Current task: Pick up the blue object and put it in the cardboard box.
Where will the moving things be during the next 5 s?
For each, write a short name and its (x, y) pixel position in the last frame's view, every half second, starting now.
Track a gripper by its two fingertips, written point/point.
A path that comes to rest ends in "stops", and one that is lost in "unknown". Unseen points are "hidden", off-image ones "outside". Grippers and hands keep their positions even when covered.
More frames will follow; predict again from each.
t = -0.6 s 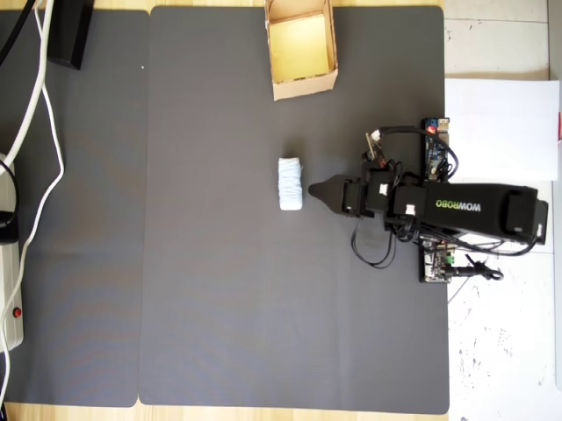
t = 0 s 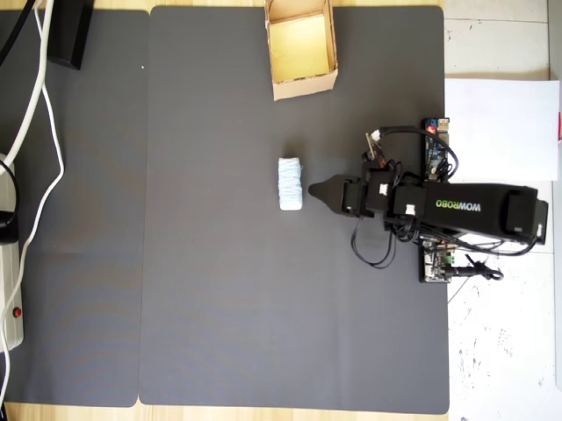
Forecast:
light blue yarn spool: (290, 183) (290, 183) (290, 183) (290, 183) (290, 183) (290, 183) (290, 183) (287, 183) (286, 185) (288, 167) (292, 81)
black robot gripper: (309, 189)/(313, 190) (309, 190)/(313, 191) (309, 191)/(313, 192) (307, 190)/(314, 192) (305, 189)/(315, 192) (297, 188)/(315, 191) (279, 186)/(311, 189) (268, 186)/(297, 187) (273, 190)/(295, 190) (275, 169)/(294, 173) (281, 68)/(289, 89)

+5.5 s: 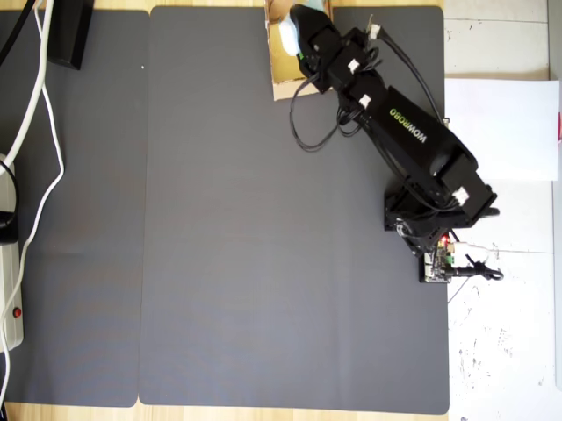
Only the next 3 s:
light blue yarn spool: (302, 25) (307, 23) (290, 27) stops
black robot gripper: (292, 9)/(299, 32) (298, 7)/(303, 50) (281, 79)/(291, 109) (287, 182)/(299, 192) (302, 206)/(308, 207) stops

